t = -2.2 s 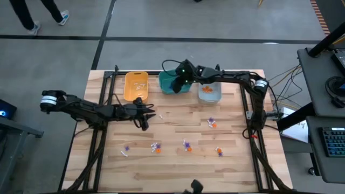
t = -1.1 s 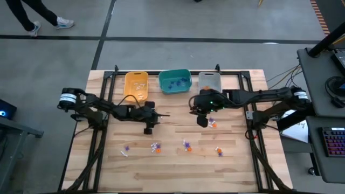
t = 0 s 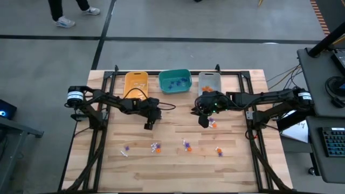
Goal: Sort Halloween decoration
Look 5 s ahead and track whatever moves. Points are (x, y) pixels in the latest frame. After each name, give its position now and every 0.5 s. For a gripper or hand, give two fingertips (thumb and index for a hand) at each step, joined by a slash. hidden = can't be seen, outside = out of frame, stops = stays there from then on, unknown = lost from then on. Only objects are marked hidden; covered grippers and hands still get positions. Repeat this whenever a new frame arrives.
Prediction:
human hand: outside outside outside outside outside outside outside (138, 2)/(135, 3) (154, 12)/(151, 15) (176, 22)/(173, 26) (179, 24)/(177, 27)
robot's left gripper: (160, 117)/(160, 117) (161, 117)/(161, 117) (148, 96)/(148, 96) (136, 83)/(136, 83) (137, 81)/(138, 83) (153, 93)/(153, 94) (162, 106)/(162, 107) (164, 108)/(164, 110) stops
robot's right gripper: (191, 113)/(191, 111) (191, 113)/(191, 111) (190, 113)/(191, 110) (190, 113)/(190, 110) (190, 113)/(190, 110) (189, 113)/(190, 111) (191, 133)/(192, 131) (220, 151)/(222, 149) (219, 151)/(222, 149) stops

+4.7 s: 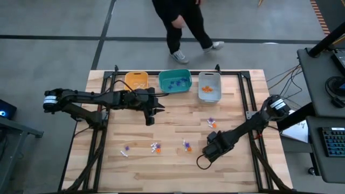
human hand: (184, 24)/(181, 28) (176, 23)/(174, 27) (168, 23)/(165, 27) (169, 23)/(167, 27) (167, 23)/(164, 27) (166, 22)/(164, 27) (166, 22)/(164, 27) (166, 22)/(164, 26) (167, 22)/(164, 27) stops
robot's left gripper: (164, 108)/(164, 110) (164, 108)/(164, 110) (165, 107)/(165, 109) (166, 107)/(166, 109) (167, 106)/(167, 108) (168, 105)/(168, 107) (168, 105)/(168, 107) (168, 105)/(168, 107) (169, 107)/(169, 109) (160, 114)/(160, 116) (152, 130)/(152, 132)
robot's right gripper: (217, 153)/(222, 149) (218, 152)/(221, 150) (220, 150)/(221, 150) (214, 132)/(215, 132) (204, 85)/(205, 85) (216, 79)/(217, 79) (213, 79)/(214, 79) (213, 81)/(214, 81) (211, 80)/(214, 79) (203, 82)/(205, 80) (192, 104)/(193, 101)

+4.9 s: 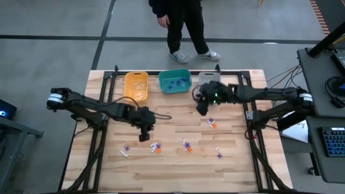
human hand: (169, 23)/(167, 27) (165, 23)/(163, 26) (163, 22)/(161, 26) (166, 24)/(164, 28) (174, 25)/(171, 28) (184, 25)/(181, 28) (216, 23)/(213, 26) (248, 34)/(244, 38) (267, 41)/(263, 45) outside outside
robot's left gripper: (153, 127)/(153, 129) (149, 138)/(149, 143) (152, 138)/(152, 145) (152, 140)/(153, 146) (151, 141)/(152, 144) (151, 142)/(151, 142) (150, 133)/(150, 133) (148, 99)/(148, 99) (135, 91)/(135, 91) (135, 96)/(135, 96) (135, 93)/(136, 95)
robot's right gripper: (194, 100)/(195, 97) (190, 109)/(191, 105) stops

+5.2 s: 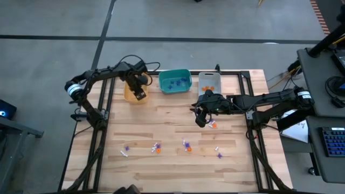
robot's left gripper: (139, 94)/(140, 96) (149, 95)/(150, 96) (158, 101)/(158, 103) (164, 110)/(164, 113) (164, 110)/(164, 113) (164, 110)/(164, 113) (164, 110)/(164, 113) (164, 110)/(164, 113) (164, 110)/(164, 113) (166, 108)/(166, 111) (166, 108)/(167, 110)
robot's right gripper: (190, 109)/(191, 106) (190, 109)/(191, 106) (197, 114)/(199, 111) (209, 121)/(211, 119) (210, 123)/(212, 121) (210, 120)/(212, 118) (210, 121)/(211, 118) (210, 119)/(210, 119) (211, 117)/(211, 117) (191, 110)/(191, 110) (176, 86)/(176, 86)

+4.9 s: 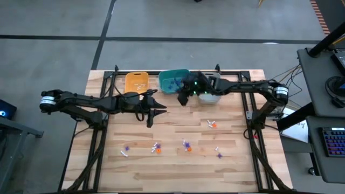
robot's left gripper: (166, 108)/(166, 111) (166, 108)/(167, 110) (167, 109)/(167, 112) (168, 110)/(168, 112) (163, 115)/(163, 118) (155, 130)/(155, 132) (150, 137)/(151, 139) (151, 140)/(152, 147) (154, 138)/(156, 145) stops
robot's right gripper: (176, 91)/(176, 91) (176, 76)/(176, 76) (176, 78)/(176, 78) (175, 78)/(177, 77) (174, 84)/(176, 83) (182, 111)/(183, 109) (194, 133)/(194, 131) (196, 140)/(196, 138) (194, 139)/(195, 137) stops

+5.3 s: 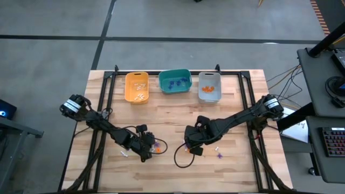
robot's left gripper: (154, 141)/(154, 142) (153, 140)/(153, 140) (152, 133)/(152, 133) (149, 104)/(149, 104) (139, 85)/(139, 85) (137, 85)/(137, 85) (134, 82)/(135, 83) (134, 80)/(136, 82) (143, 84)/(145, 86) (158, 105)/(159, 107) (162, 115)/(162, 118)
robot's right gripper: (194, 137)/(194, 135) (194, 137)/(194, 135) (194, 137)/(194, 135) (194, 137)/(194, 135) (194, 137)/(194, 135) (194, 136)/(194, 134) (193, 136)/(194, 134) (193, 136)/(194, 134) (195, 135)/(195, 134) (200, 133)/(200, 131) (205, 127)/(206, 125)

